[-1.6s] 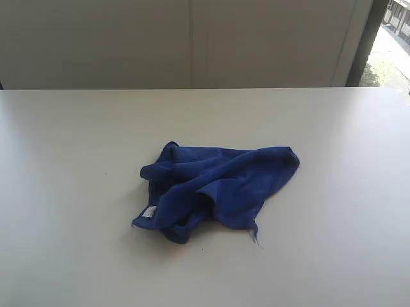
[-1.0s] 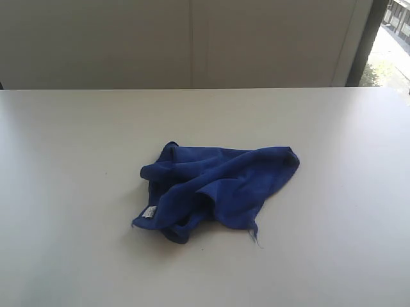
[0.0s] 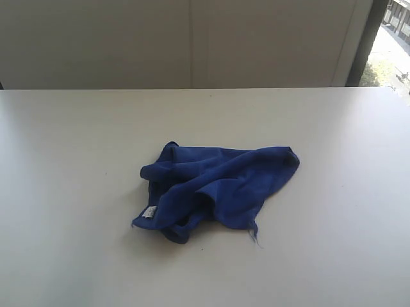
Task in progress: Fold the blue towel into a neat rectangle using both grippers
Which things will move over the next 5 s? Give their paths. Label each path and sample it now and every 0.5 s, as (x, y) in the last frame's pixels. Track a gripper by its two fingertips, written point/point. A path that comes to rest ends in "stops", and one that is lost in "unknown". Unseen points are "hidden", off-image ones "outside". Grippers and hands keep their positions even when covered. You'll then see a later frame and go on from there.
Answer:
blue towel: (212, 187) (212, 187) (212, 187) (212, 187) (212, 187) (212, 187) (212, 187) (212, 187) (212, 187) (211, 185) (204, 177)
robot's left gripper: outside outside (5, 63)/(8, 65) (114, 94)/(116, 95) (46, 27)/(48, 29) (135, 150)/(135, 152) (240, 206)/(240, 209) (258, 210)/(256, 243) (260, 211)/(259, 238) (260, 231)/(260, 234) (240, 131)/(239, 133)

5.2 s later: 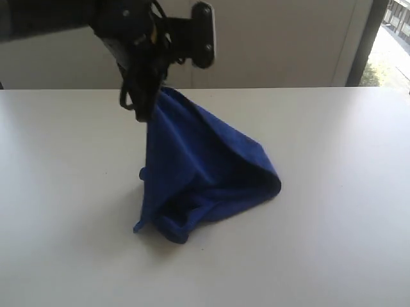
blue towel: (197, 170) (156, 150) (129, 138) (126, 139) (126, 140) (126, 140) (126, 140) (126, 141) (143, 154) (164, 166) (192, 171)
robot's left gripper: (160, 70)/(160, 73) outside outside outside outside outside outside outside outside outside outside
robot's right gripper: outside (407, 212)/outside (245, 200)/(276, 193) (190, 220)/(209, 215) (188, 227)/(205, 224) (181, 224)/(197, 221) (180, 227)/(195, 225) (185, 228)/(187, 228) (276, 183)/(277, 183) (379, 155)/(380, 154) outside

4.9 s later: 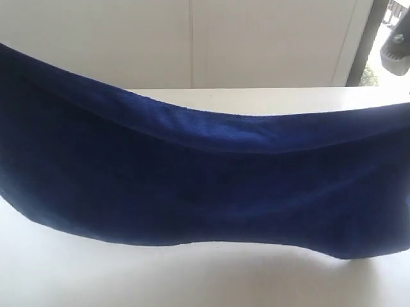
blue towel: (192, 169) (192, 182) (192, 195) (201, 199) (210, 201) stops
robot's left gripper: outside outside outside (33, 121)/(35, 123) (47, 135)/(57, 149) (36, 85)/(51, 102) (44, 154)/(46, 155) (70, 204)/(71, 205) (73, 199)/(75, 200) (73, 205)/(75, 206) (73, 206)/(75, 207)
robot's right gripper: outside outside (353, 118)/(353, 117) (332, 125)/(332, 124) (343, 139)/(352, 111) (376, 104)/(392, 88) (283, 168)/(283, 168) (265, 195)/(266, 195) (299, 145)/(303, 143) (324, 150)/(341, 150) (329, 148)/(331, 148)

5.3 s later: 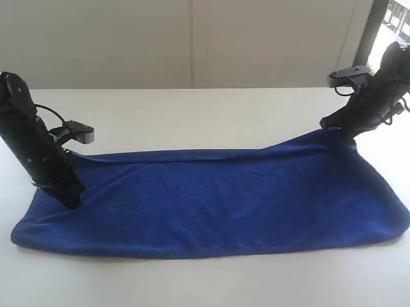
blue towel: (215, 199) (218, 194) (218, 194) (217, 194) (217, 194) (217, 194) (219, 194) (228, 193) (232, 191) (235, 191) (237, 191)
robot's left gripper: (73, 206)/(75, 207) (73, 206)/(75, 207) (74, 206)/(75, 207) (62, 146)/(63, 147) outside outside outside (2, 146)/(4, 147) (12, 155)/(14, 156) (64, 181)/(66, 180) (92, 164)/(106, 156)
robot's right gripper: (341, 137)/(344, 137) (351, 131)/(357, 128) (348, 114)/(372, 103) (273, 105)/(280, 103) (111, 194)/(115, 179) (47, 265)/(53, 234) (57, 247)/(60, 238) (97, 217)/(107, 203) (104, 178)/(116, 160) (130, 173)/(142, 157) (190, 161)/(202, 149)

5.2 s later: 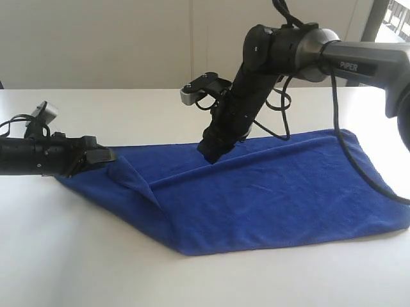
robot's left gripper: (101, 168)/(115, 161) (98, 172)/(113, 167) (103, 177)/(117, 171) (106, 177)/(114, 173) (109, 174)/(111, 173) (100, 165)/(101, 165) (102, 174)/(117, 170) (107, 172)/(119, 168) (118, 173)/(119, 173) (106, 162)/(124, 163) (112, 170)/(128, 170)
robot's right gripper: (206, 161)/(218, 149) (204, 160)/(217, 149) (204, 162)/(216, 152) (204, 199)/(206, 198) (201, 200)/(202, 200) stops

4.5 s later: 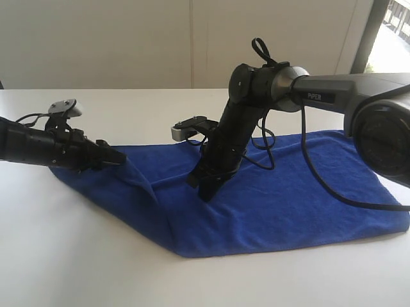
blue towel: (238, 192) (238, 192) (238, 192) (236, 192) (229, 193) (213, 196) (204, 198) (200, 198) (200, 198) (203, 196) (205, 194)
robot's left gripper: (106, 162)/(124, 163) (112, 170)/(128, 170) (118, 170)/(127, 169) (106, 163)/(108, 163) (56, 197)/(59, 198) (2, 251)/(5, 252) outside/(15, 262) (67, 174)/(68, 175) (78, 167)/(80, 167) (76, 160)/(78, 160) (75, 148)/(76, 148)
robot's right gripper: (202, 200)/(203, 200) (202, 200)/(203, 200) (202, 200)/(203, 200) (202, 200)/(202, 200) (202, 200)/(202, 200) (202, 200)/(202, 200) (192, 195)/(206, 184) (300, 129)/(300, 129) (331, 125)/(331, 125) (338, 130)/(338, 130) (344, 121)/(344, 121)

